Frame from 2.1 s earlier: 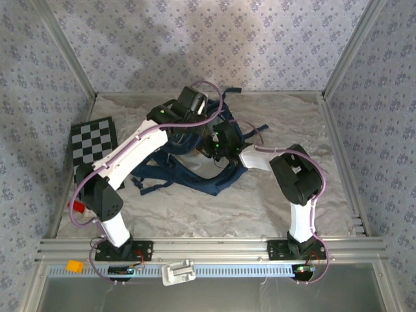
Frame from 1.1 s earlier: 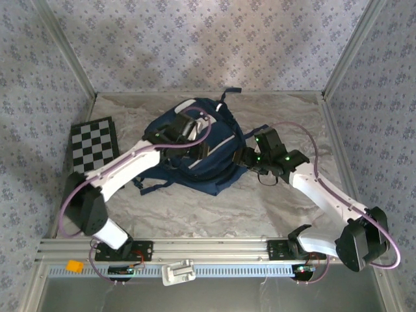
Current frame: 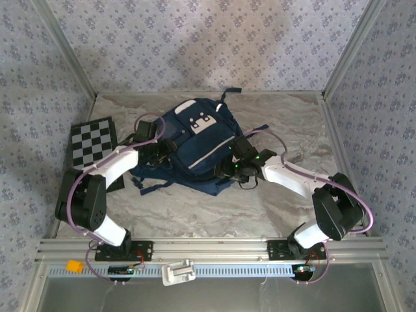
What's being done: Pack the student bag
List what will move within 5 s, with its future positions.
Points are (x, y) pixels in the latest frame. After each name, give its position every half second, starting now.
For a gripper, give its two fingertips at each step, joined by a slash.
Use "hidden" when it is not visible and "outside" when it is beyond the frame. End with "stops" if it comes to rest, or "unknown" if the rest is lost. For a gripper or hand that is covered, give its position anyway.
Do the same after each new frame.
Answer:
navy blue backpack: (195, 146) (194, 146) (196, 144) (198, 144) (202, 144) (205, 144) stops
robot's left gripper: (164, 157)/(173, 149) (163, 157)/(169, 151) (171, 149)/(171, 149) (177, 152)/(177, 152) (180, 152)/(180, 152) (182, 153)/(182, 153) (182, 152)/(182, 152) (183, 153)/(183, 153) (183, 153)/(183, 153) (183, 153)/(183, 153) (179, 146)/(179, 146)
robot's right gripper: (218, 173)/(230, 177) (219, 174)/(231, 178) (221, 172)/(233, 176) (232, 159)/(245, 164) (213, 169)/(226, 170) (191, 166)/(196, 166) (184, 164)/(190, 164) (187, 165)/(189, 165) (191, 164)/(191, 164) (199, 169)/(199, 169) (225, 178)/(226, 178)

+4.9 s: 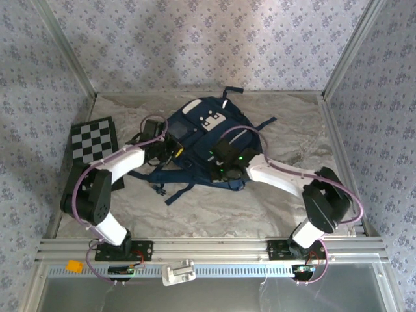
robot's left gripper: (180, 149)/(180, 149) (174, 137)/(177, 133) (181, 156)/(187, 147) (190, 163)/(195, 155) (197, 165)/(200, 160) (198, 160)/(198, 159) (190, 155)/(190, 154) (187, 159)/(193, 151) (200, 169)/(205, 161) (202, 171)/(205, 164) (194, 162)/(194, 162)
robot's right gripper: (216, 176)/(216, 176) (216, 173)/(216, 173) (213, 175)/(214, 175) (213, 175)/(214, 175) (213, 175)/(213, 175) (220, 174)/(220, 174) (227, 169)/(227, 169) (221, 170)/(221, 170) (221, 170)/(221, 170) (221, 171)/(221, 171) (225, 169)/(225, 169)

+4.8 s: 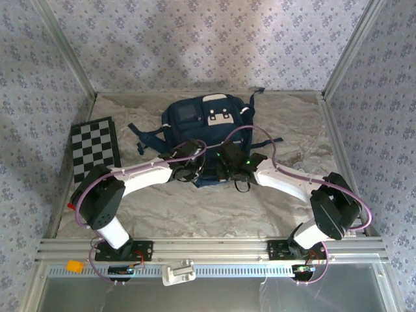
robot's left gripper: (201, 167)/(201, 167) (173, 153)/(173, 153) (176, 159)/(180, 151) (183, 165)/(187, 157) (179, 168)/(184, 159) (164, 156)/(169, 146) (181, 161)/(188, 150) (191, 163)/(194, 154) (166, 164)/(169, 156) (165, 162)/(168, 155) (162, 158)/(168, 149)
robot's right gripper: (224, 171)/(224, 171) (224, 163)/(225, 163) (219, 168)/(219, 168) (217, 169)/(220, 168) (222, 167)/(223, 167) (224, 159)/(225, 159) (221, 161)/(222, 161) (220, 160)/(220, 160) (232, 156)/(233, 155) (239, 148)/(239, 148) (238, 147)/(244, 146)

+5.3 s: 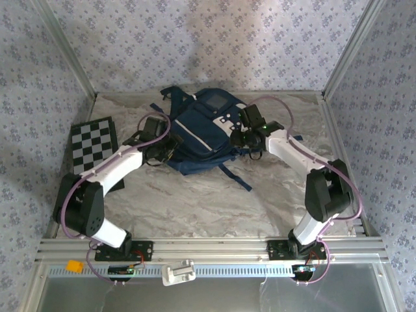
navy blue backpack: (208, 131) (208, 131) (206, 133) (203, 136) (203, 136) (203, 136) (202, 137) (202, 137) stops
robot's left gripper: (171, 152)/(179, 143) (182, 160)/(194, 151) (179, 164)/(198, 155) (184, 168)/(206, 159) (187, 168)/(208, 157) (190, 166)/(206, 155) (178, 169)/(192, 161) (186, 165)/(197, 158) (192, 161)/(197, 157) (189, 154)/(190, 154) (184, 157)/(185, 157)
robot's right gripper: (234, 141)/(244, 142) (218, 136)/(228, 138) (219, 137)/(219, 137) (213, 143)/(213, 143) stops

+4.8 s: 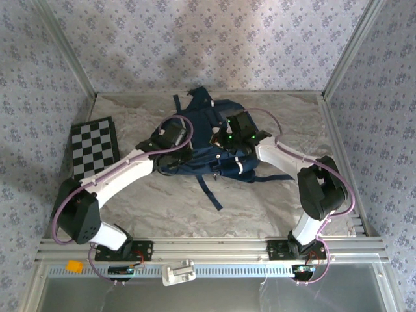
robot's left gripper: (187, 156)/(187, 156) (182, 161)/(189, 158) (185, 155)/(189, 153) (183, 149)/(183, 149) (186, 162)/(186, 162) (204, 170)/(204, 170) (204, 170)/(204, 170) (193, 166)/(193, 166) (209, 166)/(209, 166) (211, 168)/(211, 168) (197, 166)/(197, 166)
robot's right gripper: (213, 141)/(213, 141) (211, 143)/(211, 143) (210, 141)/(210, 141) (209, 141)/(209, 141) (216, 140)/(216, 140) (221, 136)/(229, 140) (211, 154)/(215, 157) (220, 149)/(221, 149) (222, 140)/(233, 148) (229, 152)/(229, 152) (237, 133)/(244, 138)

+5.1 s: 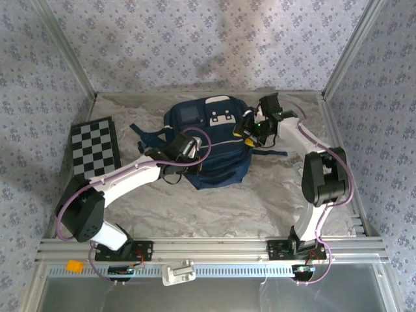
small clear plastic packet: (304, 177) (304, 177) (304, 177) (304, 177) (301, 178) (298, 180) (296, 180) (293, 180) (269, 170) (238, 152) (226, 145)
robot's left gripper: (199, 166)/(199, 166) (201, 166)/(201, 166) (187, 159)/(189, 160) (198, 167)/(209, 170) (201, 165)/(215, 169) (198, 154)/(212, 160) (209, 148)/(221, 158) (215, 149)/(224, 161) (218, 140)/(218, 140) (224, 130)/(224, 130) (224, 132)/(224, 132)
robot's right gripper: (235, 134)/(245, 141) (229, 153)/(230, 154) (233, 148)/(239, 152) (288, 150)/(305, 166) (292, 167)/(308, 183) (286, 175)/(301, 188) (288, 181)/(297, 188) (287, 179)/(295, 184) (270, 175)/(278, 179) (231, 147)/(239, 152) (228, 140)/(234, 145)

